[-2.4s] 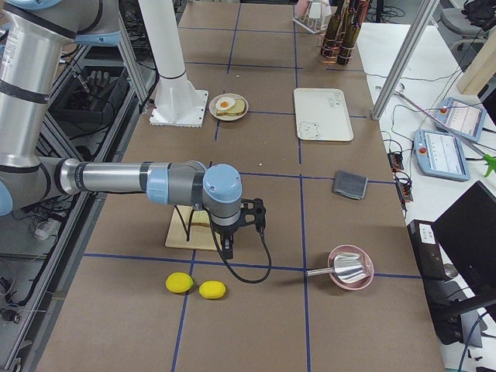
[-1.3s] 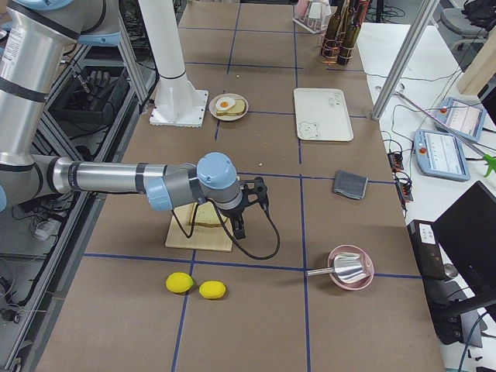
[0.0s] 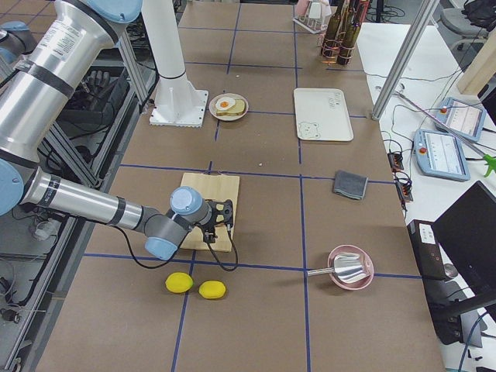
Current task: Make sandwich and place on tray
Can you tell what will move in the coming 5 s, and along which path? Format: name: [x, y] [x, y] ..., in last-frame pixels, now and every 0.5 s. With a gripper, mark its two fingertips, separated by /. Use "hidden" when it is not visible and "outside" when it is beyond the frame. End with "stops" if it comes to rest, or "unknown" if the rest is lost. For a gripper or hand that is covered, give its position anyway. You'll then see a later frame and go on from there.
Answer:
plain bread slice: [208, 215] [208, 215] [208, 215] [208, 215] [208, 213] [211, 197] [218, 164] [234, 128] [238, 109] [233, 104] [230, 101]
robot's right gripper: [216, 217]/[216, 237] [211, 219]/[211, 236] [209, 218]/[210, 233] [208, 218]/[209, 228] [208, 222]/[208, 223] [208, 208]/[208, 209] [218, 169]/[218, 170] [237, 130]/[237, 131] [233, 105]/[233, 106] [229, 102]/[229, 103] [231, 104]/[231, 107]

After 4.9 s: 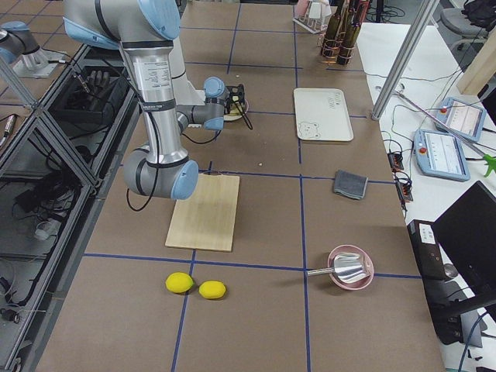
robot's left gripper: outside outside outside outside outside [277, 25]/[270, 26] [255, 59]/[252, 61] [240, 84]/[240, 87] [232, 93]/[232, 96] [229, 96]/[229, 99] [229, 97]/[229, 98]
robot's right gripper: [230, 104]/[230, 106] [237, 98]/[237, 112] [253, 101]/[253, 118] [270, 136]/[276, 153] [265, 189]/[276, 209] [244, 229]/[250, 254] [239, 234]/[242, 261] [236, 238]/[239, 265] stops

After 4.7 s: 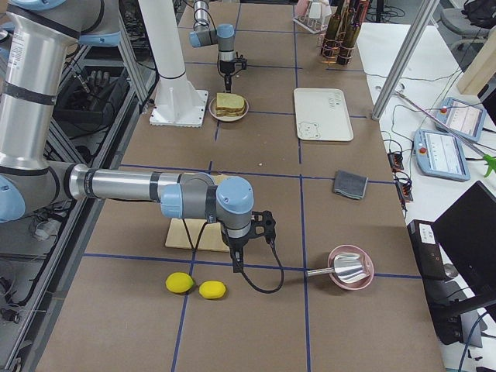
plain bread slice: [229, 102] [239, 100] [261, 95] [286, 95] [312, 101] [320, 104] stops
round white plate: [229, 108] [238, 106] [261, 101] [285, 100] [311, 105] [319, 108] stops
bread slice with fried egg: [230, 108] [240, 106] [262, 101] [286, 100] [312, 106] [320, 108] stops
robot's left gripper: [229, 97]/[229, 98] [229, 96]/[229, 96] [250, 90]/[250, 90] [290, 87]/[290, 87] [314, 93]/[314, 93] [317, 97]/[317, 97] [321, 87]/[321, 92] [305, 57]/[302, 64] [286, 26]/[281, 33] [274, 5]/[270, 11] outside

